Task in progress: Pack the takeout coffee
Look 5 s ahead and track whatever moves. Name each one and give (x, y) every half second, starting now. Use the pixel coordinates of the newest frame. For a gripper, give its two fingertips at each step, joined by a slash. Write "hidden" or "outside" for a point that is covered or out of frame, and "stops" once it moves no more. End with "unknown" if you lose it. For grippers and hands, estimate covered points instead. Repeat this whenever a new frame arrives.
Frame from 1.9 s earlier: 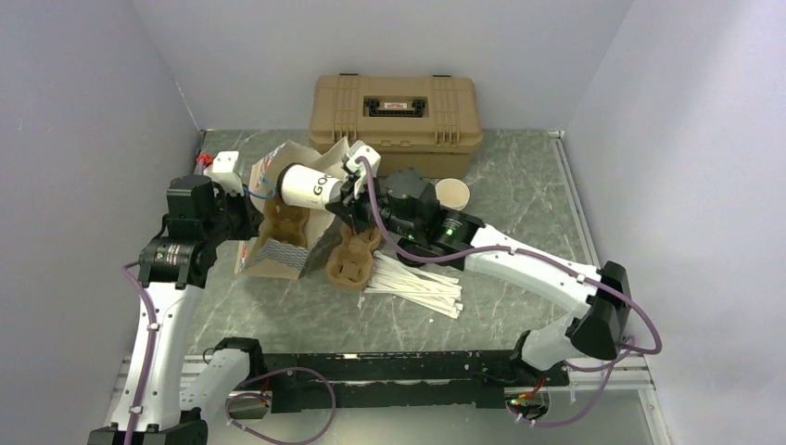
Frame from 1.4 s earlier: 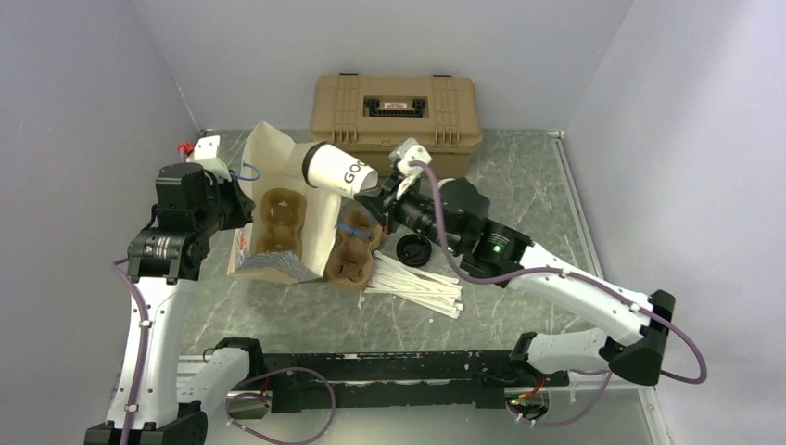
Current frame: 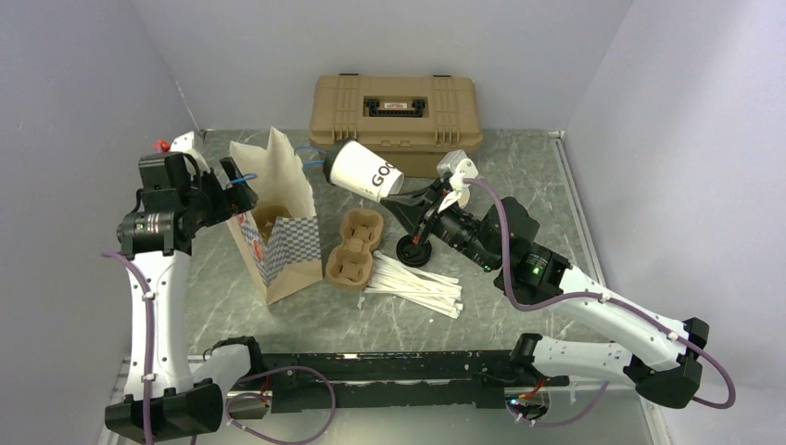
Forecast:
white lidded coffee cup: (362, 171) (360, 174) (360, 177) (364, 177) (366, 177) (366, 177) (365, 178) (362, 180) (359, 183) (362, 200) (371, 227)
checkered paper bag: (275, 221) (272, 238) (270, 247) (272, 228) (273, 214) (273, 213) (270, 219) stops
brown pulp cup carrier: (271, 232) (270, 251) (269, 266) hidden hidden hidden hidden hidden hidden hidden hidden
robot's left gripper: (219, 211)/(256, 196) (213, 207)/(252, 194) (225, 202)/(262, 189) (227, 161)/(260, 149) (238, 205)/(268, 189) (238, 219)/(270, 203) (234, 230)/(268, 216) (230, 235)/(265, 224) (207, 211)/(247, 199) (230, 182)/(265, 174) (279, 168)/(291, 168)
robot's right gripper: (383, 197)/(383, 197) (380, 201)/(380, 200) (381, 202)/(381, 202) (387, 203)/(388, 203) (387, 202)/(387, 202) (385, 202)/(385, 202) (386, 205)/(386, 204) (384, 206)/(385, 206) (381, 207)/(381, 207) (391, 225)/(391, 224) (408, 250)/(408, 250)

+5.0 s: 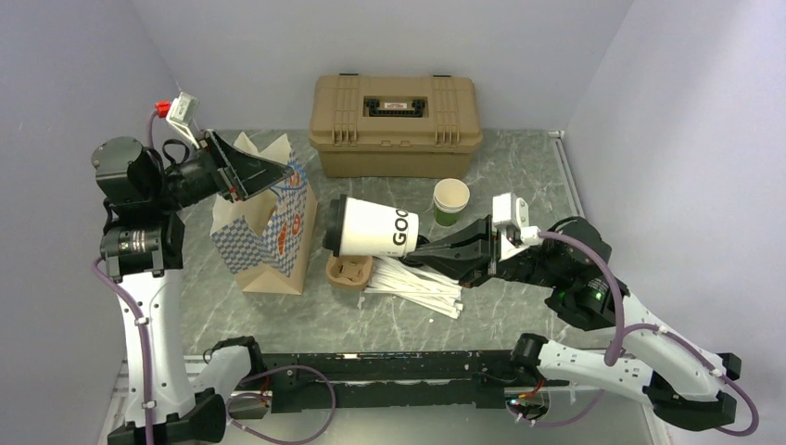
white lidded coffee cup: (371, 227) (364, 241) (356, 239) (359, 222) (359, 220) (356, 213) (346, 191) (315, 176) (267, 164) (248, 175) (256, 198)
robot's left gripper: (280, 168)/(291, 168) (311, 180)/(308, 186) (321, 201)/(316, 211) (321, 209)/(314, 226) (321, 209)/(315, 224) (321, 210)/(316, 223) (316, 200)/(317, 213) (259, 157)/(286, 164) (225, 148)/(261, 146) (230, 172)/(264, 169) (241, 196)/(273, 193)
robot's right gripper: (408, 251)/(408, 250) (402, 260)/(402, 260) (398, 251)/(398, 251) (398, 244)/(398, 243) (396, 243)/(396, 242) (395, 242)/(395, 242) (410, 249)/(419, 211) (425, 225)/(446, 200) (413, 247)/(432, 224) stops

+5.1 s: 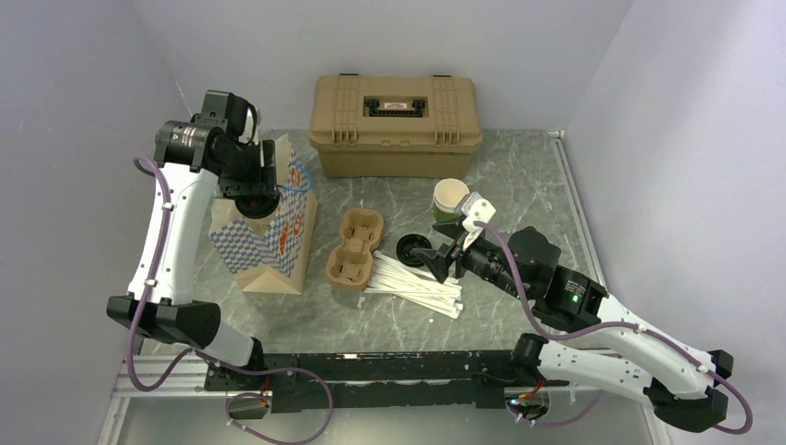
white lidded coffee cup: (257, 202) (260, 213) (263, 225) hidden hidden hidden hidden hidden hidden (268, 240) (268, 240)
robot's left gripper: (242, 197)/(274, 195) (247, 208)/(277, 205) (252, 228)/(281, 225) (257, 237)/(285, 234) (261, 241)/(289, 239) (262, 240)/(289, 238) (263, 240)/(290, 239) (262, 238)/(289, 236) (259, 236)/(287, 235) (251, 223)/(289, 221) (242, 190)/(283, 187)

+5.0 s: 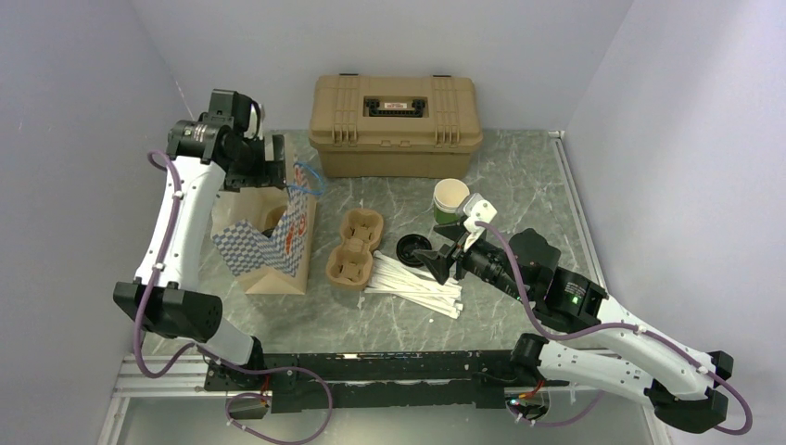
white lidded coffee cup: (268, 240) (268, 240) (268, 240) (268, 240) (268, 240) (268, 240) (274, 235) (270, 221) (282, 219) (285, 222) (285, 229)
checkered paper bag: (267, 221) (267, 221) (267, 221) (267, 221) (267, 221) (271, 220) (277, 213) (272, 193) (282, 185) (296, 193) (296, 200)
brown pulp cup carrier: (273, 230) (273, 230) (273, 230) (273, 230) (273, 230) (273, 230) (277, 226) (267, 206) (285, 197) (295, 198) (299, 205)
robot's left gripper: (241, 189)/(282, 187) (232, 159)/(276, 156) (178, 154)/(230, 148) (193, 198)/(238, 191) (216, 219)/(251, 212) (242, 215)/(244, 215) (244, 212)/(244, 212) (239, 201)/(239, 201) (245, 193)/(245, 193) (255, 192)/(255, 192) (253, 198)/(253, 198)

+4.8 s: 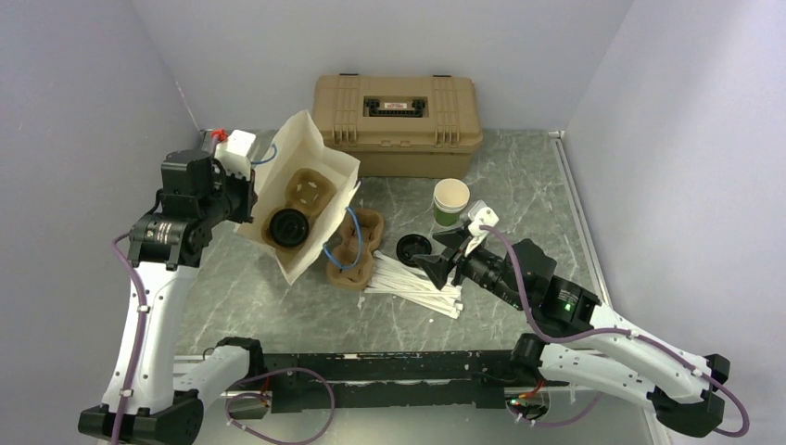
white lidded coffee cup: (289, 227) (279, 231) (276, 237) (267, 243) (274, 245) (281, 247) (285, 249) (285, 252) (286, 246) (275, 242) (287, 233)
checkered paper bag: (298, 197) (290, 208) (290, 216) (290, 224) (300, 229) (311, 234) (315, 235) (305, 230) (296, 217) (280, 215) (282, 205)
brown pulp cup carrier: (301, 204) (295, 207) (294, 214) (283, 221) (289, 224) (296, 226) (301, 229) (300, 229) (295, 224) (278, 227) (288, 219)
robot's left gripper: (256, 196)/(256, 196) (248, 202)/(248, 202) (246, 206)/(246, 206) (243, 210)/(243, 210) (252, 213)/(252, 213) (272, 228)/(272, 228) (279, 239)/(279, 239) (266, 222)/(266, 222) (260, 213)/(260, 213) (249, 221)/(249, 221) (250, 207)/(250, 207)
robot's right gripper: (414, 255)/(433, 235) (414, 260)/(432, 240) (416, 263)/(437, 243) (414, 264)/(435, 244) (414, 264)/(436, 245) (413, 265)/(434, 246) (414, 263)/(436, 245) (412, 267)/(431, 250) (404, 288)/(419, 271) (402, 286)/(415, 271) (403, 285)/(413, 273)

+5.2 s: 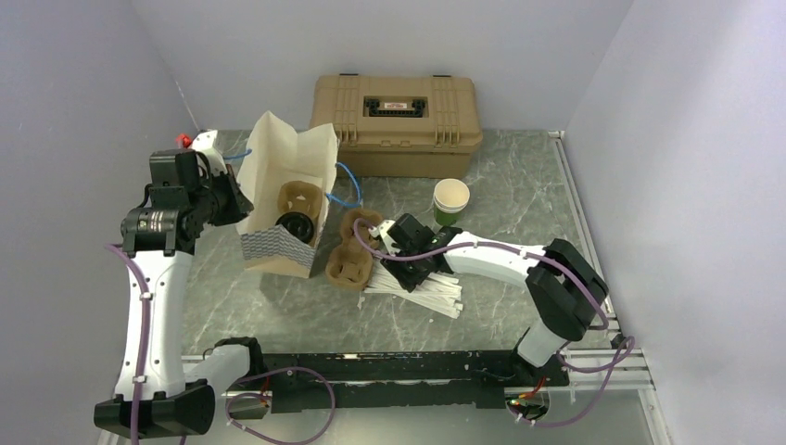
checkered paper bag: (286, 199) (284, 219) stops
brown pulp cup carrier: (297, 214) (289, 232) stops
white wrapped straw: (414, 278) (414, 278) (410, 270) (403, 238) (380, 176) (321, 152) (275, 138) (246, 136) (258, 157) (271, 192) (271, 192)
robot's left gripper: (252, 205)/(252, 205) (258, 222)/(258, 222) (255, 222)/(261, 220) (249, 214)/(265, 208) (239, 216)/(261, 210) (230, 226)/(257, 219) (217, 224)/(253, 216) (210, 227)/(251, 217) stops
robot's right gripper: (403, 286)/(413, 275) (408, 281)/(412, 277) (412, 271)/(413, 271) (406, 238)/(406, 238) (382, 175)/(382, 175) (323, 152)/(323, 152) (267, 131)/(267, 131) (246, 141)/(246, 141) (254, 151)/(260, 145) (252, 151)/(268, 133) (285, 131)/(308, 101)

